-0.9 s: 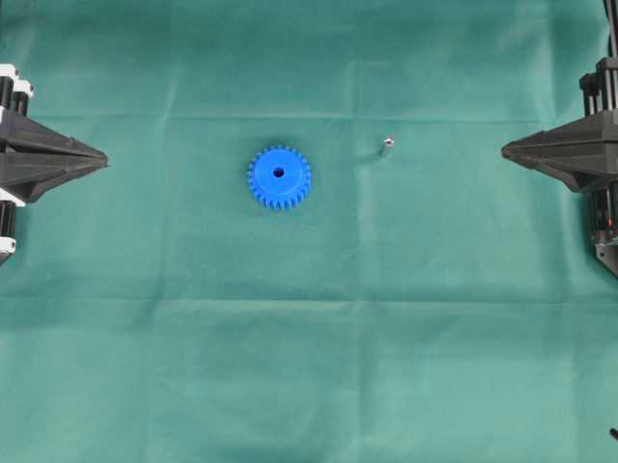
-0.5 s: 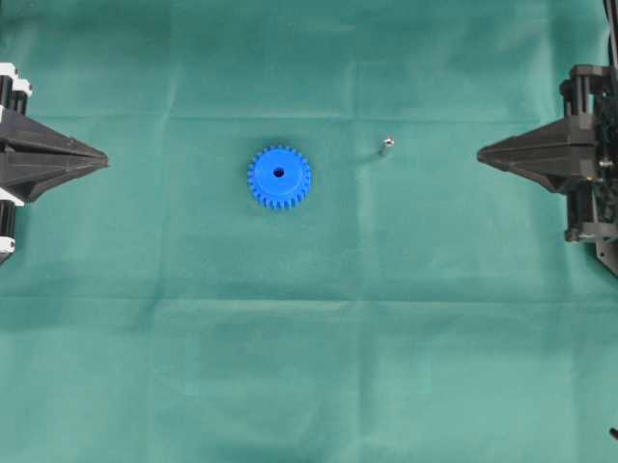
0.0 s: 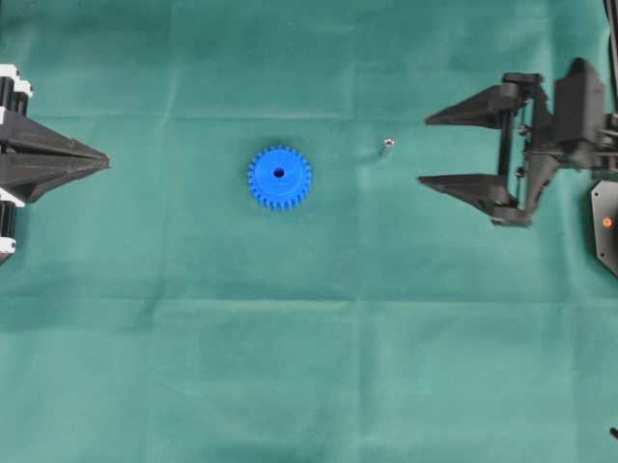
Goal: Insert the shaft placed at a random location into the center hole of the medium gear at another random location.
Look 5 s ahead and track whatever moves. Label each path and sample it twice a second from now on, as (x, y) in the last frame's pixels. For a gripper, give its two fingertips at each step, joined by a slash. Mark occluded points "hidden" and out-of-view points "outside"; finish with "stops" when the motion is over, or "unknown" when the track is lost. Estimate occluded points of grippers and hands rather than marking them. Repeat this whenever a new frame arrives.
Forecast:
small metal shaft: (387, 148) (387, 148) (387, 148) (387, 147) (385, 142) (380, 130) (362, 134) (310, 149) (284, 158) (280, 162) (280, 164)
right gripper: (425, 122)/(417, 178) (400, 120)/(388, 162) (389, 120)/(375, 162) (380, 135)/(377, 146) (378, 129)/(375, 141) (373, 116)/(370, 128) (354, 120)/(351, 132) (301, 136)/(298, 149) (275, 145)/(272, 158) (271, 150)/(268, 163) (270, 151)/(267, 165)

